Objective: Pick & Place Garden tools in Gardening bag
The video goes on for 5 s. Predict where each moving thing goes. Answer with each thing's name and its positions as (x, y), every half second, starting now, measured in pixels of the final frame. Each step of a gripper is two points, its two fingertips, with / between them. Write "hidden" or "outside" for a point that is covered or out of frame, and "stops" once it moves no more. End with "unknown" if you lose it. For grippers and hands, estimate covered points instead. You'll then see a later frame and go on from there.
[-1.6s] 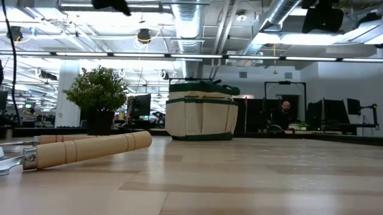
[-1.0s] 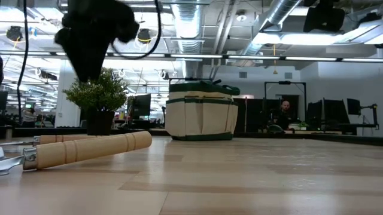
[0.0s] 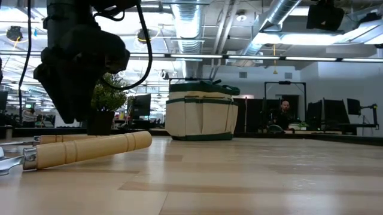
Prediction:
wooden-handled garden trowel: (45, 142) (45, 142) (45, 142) (47, 142) (101, 19) hidden hidden hidden (148, 5) hidden hidden
left gripper: (68, 124)/(81, 122) (63, 136)/(67, 134) (57, 149)/(53, 146) (56, 149)/(54, 147) (121, 27)/(116, 26) outside outside outside outside outside outside

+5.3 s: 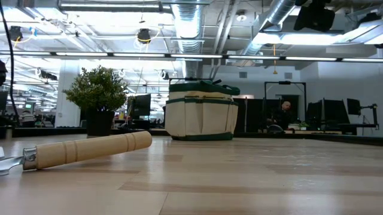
wooden-handled garden trowel: hidden hidden (197, 83) (214, 51) (205, 62) (196, 79) hidden hidden hidden hidden hidden
left gripper: outside outside (202, 83)/(199, 81) (219, 49)/(216, 47) (210, 62)/(207, 60) (201, 80)/(198, 78) (202, 75)/(201, 73) (207, 60)/(210, 57) (210, 58)/(212, 55) (210, 65)/(209, 62) (210, 71)/(207, 69)

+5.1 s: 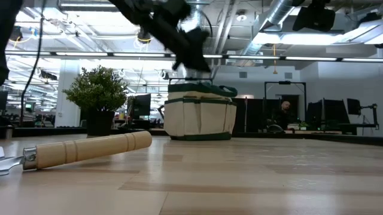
metal garden tool with grooved wooden handle: (72, 152) (72, 152) (72, 152) (72, 152) (72, 152) (85, 128) (105, 91) hidden hidden hidden hidden
left gripper: (210, 72)/(206, 70) (172, 80)/(168, 78) (134, 87)/(130, 85) (112, 109)/(104, 108) (113, 144)/(99, 145) (122, 133)/(110, 133) (133, 97)/(124, 96) outside outside outside outside

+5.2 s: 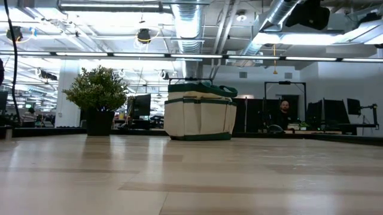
metal garden tool with grooved wooden handle: hidden hidden hidden hidden hidden hidden hidden hidden (200, 68) (199, 81) (200, 82)
left gripper: outside outside outside outside outside outside outside outside (213, 59)/(209, 58) (212, 77)/(208, 75) (211, 74)/(209, 71)

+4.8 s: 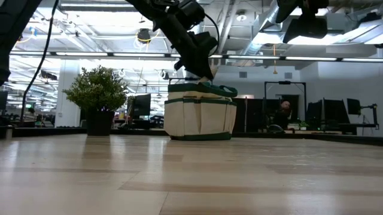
left gripper: (213, 79)/(209, 77) (209, 66)/(210, 63) (204, 53)/(212, 49) outside outside outside (96, 13)/(95, 11) (105, 44)/(103, 41) (110, 63)/(108, 60) stops
right gripper: (276, 23)/(283, 42) (276, 22)/(282, 42) (275, 22)/(281, 41) (277, 17)/(275, 15) (277, 13)/(274, 7) (276, 10)/(275, 6) (275, 6)/(276, 4) (283, 25)/(285, 22) (285, 37)/(286, 34) (285, 43)/(286, 40) (284, 44)/(285, 41)

